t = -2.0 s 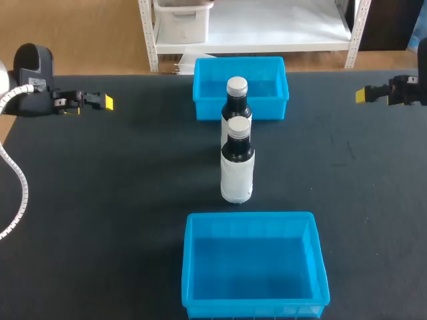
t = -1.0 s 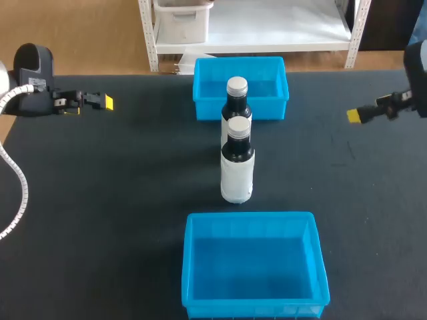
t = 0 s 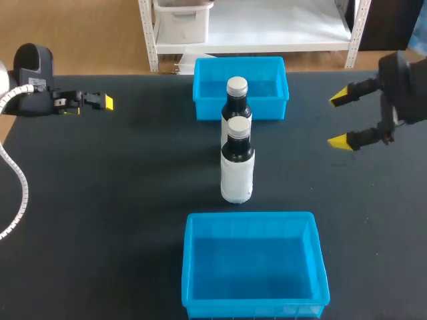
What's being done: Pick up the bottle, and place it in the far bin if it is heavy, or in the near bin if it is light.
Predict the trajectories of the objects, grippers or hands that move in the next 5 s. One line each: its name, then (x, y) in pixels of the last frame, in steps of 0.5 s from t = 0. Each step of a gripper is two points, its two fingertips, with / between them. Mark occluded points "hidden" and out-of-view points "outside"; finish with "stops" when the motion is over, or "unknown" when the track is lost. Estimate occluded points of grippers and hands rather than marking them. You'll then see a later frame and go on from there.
dark bottle with white label and cap: (238, 162) (238, 162) (238, 162) (238, 162) (238, 162) (238, 162) (238, 162) (239, 158) (240, 138) (235, 148) (230, 193)
robot's right gripper: (331, 141)/(333, 104) (297, 153)/(296, 119) (269, 159)/(269, 127) (246, 159)/(246, 129) (234, 161)/(233, 131) (230, 159)/(229, 131) (229, 155)/(229, 135) (229, 148)/(228, 134) (231, 120)/(230, 103) (223, 137)/(221, 116) (218, 184)/(216, 161)

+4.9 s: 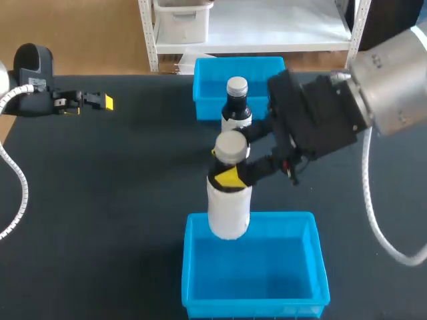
dark bottle with white label and cap: (230, 187) (232, 217) (226, 224) (223, 230) stops
robot's right gripper: (218, 178)/(215, 155) (221, 209)/(218, 187) (213, 222)/(209, 200) (214, 225)/(209, 205) (213, 229)/(208, 209) (222, 235)/(214, 194) (274, 198)/(271, 161) (294, 136)/(294, 103) (264, 117)/(266, 88) (245, 110)/(244, 84) (235, 113)/(235, 87)

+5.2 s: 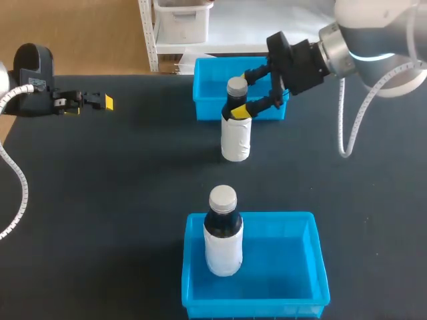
dark bottle with white label and cap: (236, 121) (236, 121) (236, 121) (246, 95) (257, 69) (260, 46) (244, 37) (228, 43) (222, 56) (218, 63) (216, 67)
robot's right gripper: (233, 114)/(233, 89) (231, 110)/(230, 94) (230, 107)/(229, 95) (236, 79)/(236, 67) (250, 50)/(250, 37) (255, 28)/(256, 14) (234, 23)/(234, 10) (219, 31)/(220, 19) (214, 45)/(215, 33) (210, 50)/(213, 39) (208, 56)/(211, 45)

